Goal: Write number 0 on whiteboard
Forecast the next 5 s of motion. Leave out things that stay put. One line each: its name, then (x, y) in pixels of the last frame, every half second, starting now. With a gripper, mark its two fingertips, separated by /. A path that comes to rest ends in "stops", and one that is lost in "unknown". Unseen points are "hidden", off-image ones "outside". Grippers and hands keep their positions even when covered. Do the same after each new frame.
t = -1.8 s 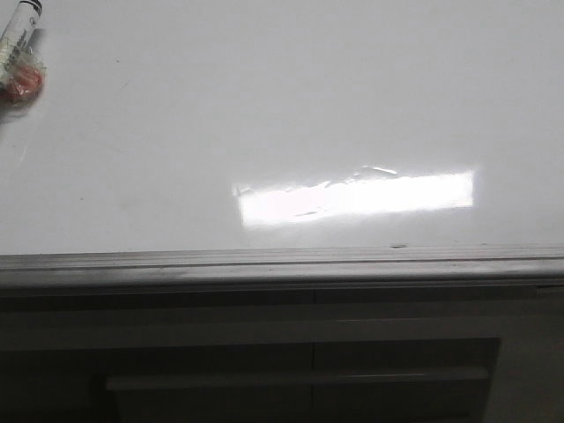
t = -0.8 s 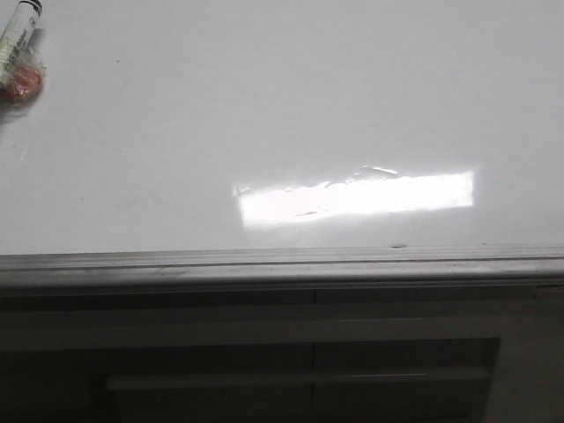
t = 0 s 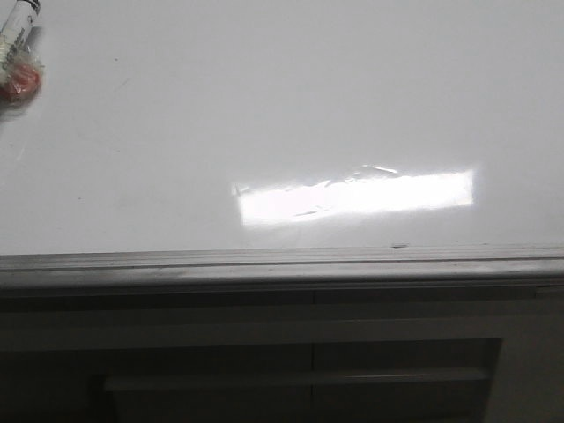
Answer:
marker with taped red magnet: (18, 57) (18, 57) (18, 57) (18, 57) (23, 43) (32, 18) (29, 10) (42, 19) (46, 22) (47, 27) (47, 43)
black robot gripper: outside outside outside (5, 123)/(0, 119) (9, 108)/(0, 98) (15, 83)/(0, 64) outside outside (5, 82)/(0, 62) (11, 54)/(4, 36) (14, 33)/(7, 15)

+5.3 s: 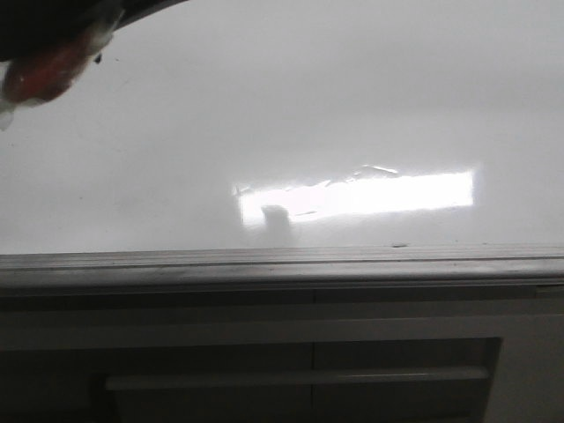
marker with taped red magnet: (44, 57) (204, 27) (346, 0) (398, 10) (380, 57) (371, 101) (408, 132) (465, 116) (417, 66) (392, 88) (395, 115)
black robot gripper: (9, 55)/(4, 31) outside outside outside (358, 65)/(354, 43) (354, 108)/(348, 84) (398, 139)/(390, 114) (453, 124)/(444, 100) (395, 81)/(391, 57) (363, 101)/(362, 74) (365, 125)/(363, 95)

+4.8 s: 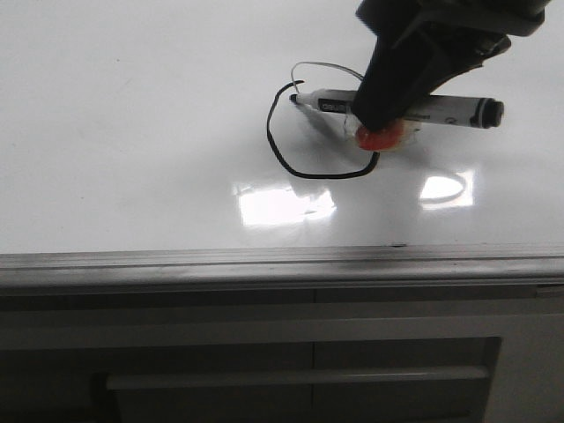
marker with taped red magnet: (395, 115) hidden (189, 22) (149, 22) (98, 22) (113, 8) (115, 2) (72, 11) (59, 26) (66, 34) (69, 36)
black robot gripper: (365, 125)/(363, 95) outside (160, 46)/(154, 4) (124, 34)/(115, 3) (79, 19)/(67, 0) (30, 19)/(11, 7) (65, 24)/(39, 19) (64, 45)/(38, 56) (66, 65)/(40, 82) (74, 71)/(47, 87) (79, 68)/(36, 84)

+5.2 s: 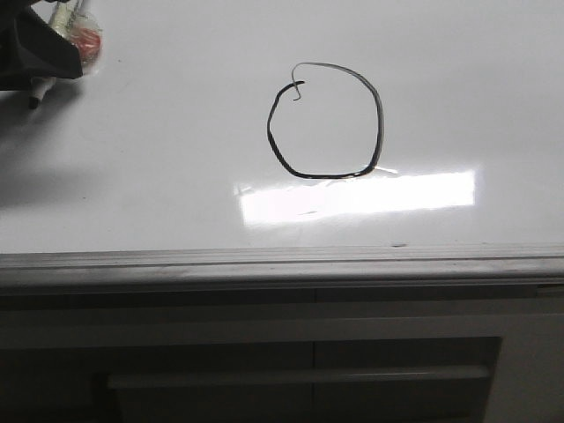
marker with taped red magnet: (70, 37) (67, 44) (65, 44) (65, 44) (66, 44) (68, 44) (68, 44) (67, 44) (65, 44) (63, 45) (61, 46)
black robot gripper: (81, 67)/(28, 84) (105, 39)/(19, 71) (80, 23)/(0, 35) outside outside outside outside outside outside outside outside

